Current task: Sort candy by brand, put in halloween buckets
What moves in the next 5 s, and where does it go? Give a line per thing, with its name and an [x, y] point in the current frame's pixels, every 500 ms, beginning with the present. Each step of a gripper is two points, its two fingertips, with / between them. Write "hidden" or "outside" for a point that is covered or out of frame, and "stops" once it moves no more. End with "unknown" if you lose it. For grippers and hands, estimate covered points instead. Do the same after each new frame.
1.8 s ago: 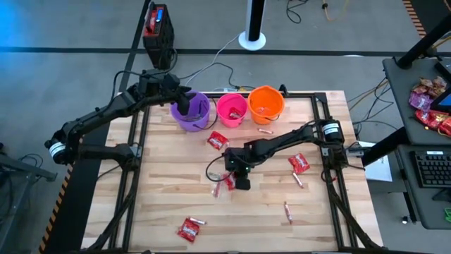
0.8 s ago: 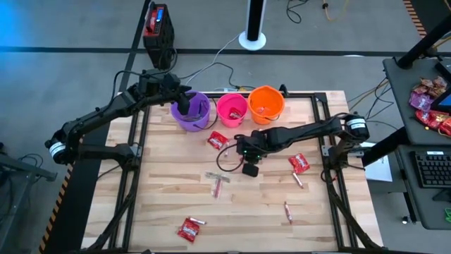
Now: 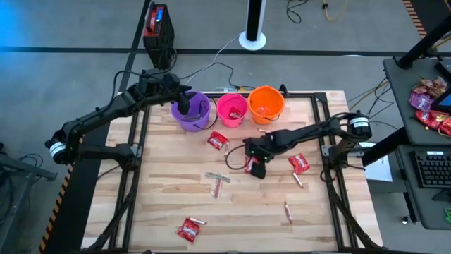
red candy packet: [252, 164] [250, 159] [249, 159] [255, 113] [256, 88] [247, 93] [239, 98] [233, 107] [231, 114] stops
robot's left gripper: [192, 88]/[196, 93] [192, 88]/[196, 93] [192, 88]/[196, 93] [192, 87]/[196, 92] [191, 86]/[195, 90] [187, 88]/[192, 91] [185, 86]/[190, 89] [184, 88]/[189, 91] [185, 86]/[190, 89] [187, 79]/[192, 83] [186, 81]/[191, 85]
robot's right gripper: [253, 167]/[256, 158] [252, 165]/[255, 158] [250, 162]/[251, 160] [240, 122]/[242, 120] [267, 92]/[269, 92] [260, 93]/[262, 92] [233, 101]/[233, 100] [232, 103]/[234, 99] [243, 94]/[245, 89] [279, 120]/[282, 115] [274, 135]/[277, 131]

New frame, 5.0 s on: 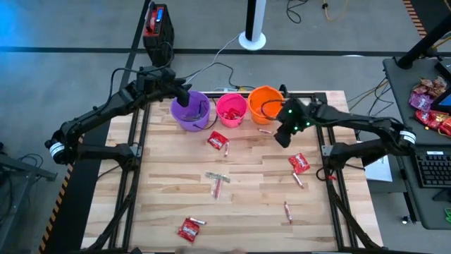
white candy roll: [265, 131] [265, 131] [265, 131] [265, 131] [266, 133] [265, 135] [259, 112] [260, 97] [265, 103] [263, 111] [262, 111]
robot's left gripper: [186, 81]/[191, 85] [186, 81]/[191, 84] [184, 81]/[189, 85] [184, 81]/[189, 85] [184, 81]/[189, 85] [185, 84]/[190, 87] [185, 84]/[190, 87] [185, 84]/[190, 87] [184, 82]/[189, 85] [188, 93]/[192, 96] [184, 153]/[185, 158]
robot's right gripper: [274, 135]/[277, 131] [276, 140]/[279, 136] [271, 134]/[274, 129] [268, 134]/[271, 129] [268, 135]/[269, 133] [265, 142]/[265, 141] [259, 129]/[260, 128] [262, 96]/[263, 96] [269, 101]/[270, 99] [265, 98]/[268, 95] [260, 99]/[263, 96]

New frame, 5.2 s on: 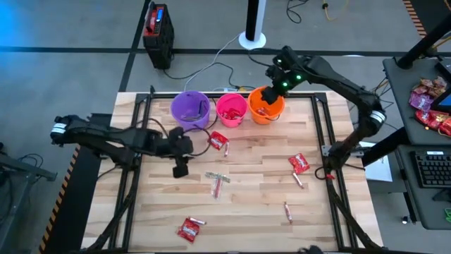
robot's left gripper: [194, 151]/[195, 157] [209, 162]/[209, 167] [214, 170]/[213, 176] [213, 171]/[211, 179] [215, 172]/[213, 180] [214, 175]/[214, 176] [207, 164]/[207, 164] [192, 117]/[193, 117] [186, 104]/[187, 106] [191, 104]/[194, 107] [179, 95]/[181, 99]
robot's right gripper: [262, 99]/[265, 96] [274, 94]/[278, 89] [273, 106]/[277, 101] [272, 103]/[277, 98] [272, 102]/[277, 98] [272, 102]/[277, 98] [272, 102]/[277, 98] [272, 102]/[277, 98] [272, 103]/[276, 99] [252, 126]/[257, 124] [231, 148]/[237, 146]

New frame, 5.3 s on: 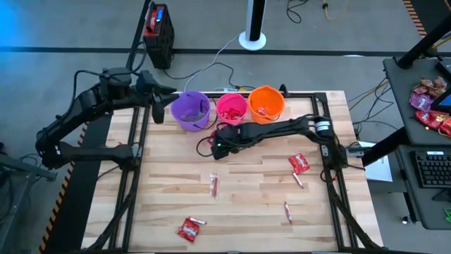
red candy packet: [188, 230] [188, 230] [188, 230] [188, 230] [188, 230] [188, 230] [188, 230] [191, 230] [193, 233] [195, 237] [196, 232]
robot's left gripper: [177, 90]/[179, 95] [179, 91]/[181, 95] [180, 91]/[182, 96] [184, 93]/[186, 98] [192, 98]/[195, 101] [175, 182]/[176, 187] [180, 223]/[182, 229] [185, 222]/[189, 232] [188, 228]/[189, 229] [185, 217]/[185, 217] [196, 239]/[196, 239]
robot's right gripper: [224, 150]/[232, 147] [225, 155]/[231, 152] [235, 148]/[235, 148] [265, 104]/[266, 104] [270, 98]/[276, 94] [269, 98]/[275, 92] [268, 104]/[274, 99] [266, 107]/[272, 102] stops

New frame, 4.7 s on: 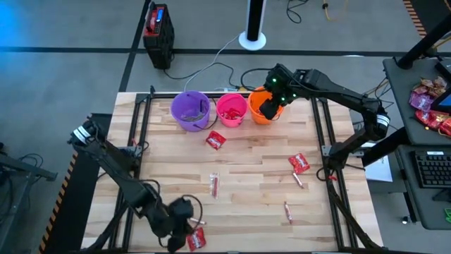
red candy packet: [196, 239] [195, 227] hidden hidden [176, 188] [176, 188] [177, 187] [178, 188] [181, 188] [197, 172] [224, 94]
white candy roll: [197, 221] hidden [202, 180] stops
robot's left gripper: [194, 234]/[194, 234] [197, 239]/[197, 239] [188, 211]/[188, 211] [184, 179]/[184, 179] [179, 178]/[180, 183] [176, 180]/[177, 189] [174, 181]/[175, 188] [177, 185]/[177, 186] [179, 186]/[179, 186] [196, 167]/[196, 167] [219, 92]/[219, 92]

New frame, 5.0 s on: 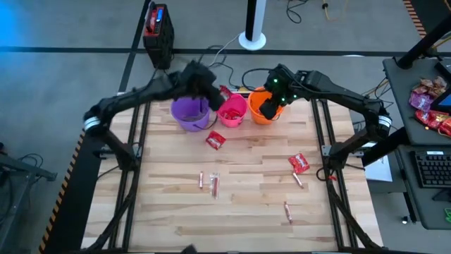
red candy packet: [224, 94] [230, 100] [229, 102] [228, 108] stops
robot's left gripper: [219, 92]/[219, 92] [228, 97]/[228, 97] [227, 95]/[228, 97] [228, 95]/[230, 99] [227, 111]/[229, 115] [208, 117]/[210, 121] [195, 113]/[198, 117] [196, 114]/[198, 117] [195, 117]/[197, 120] [197, 109]/[199, 112] [188, 97]/[190, 99]
robot's right gripper: [265, 106]/[270, 101] [266, 97]/[272, 92] [265, 96]/[271, 91] [272, 119]/[278, 116] [286, 166]/[293, 161] [296, 180]/[302, 175] [295, 182]/[299, 179] [291, 181]/[292, 181] [262, 138]/[262, 138] [257, 93]/[257, 93] [261, 87]/[261, 87]

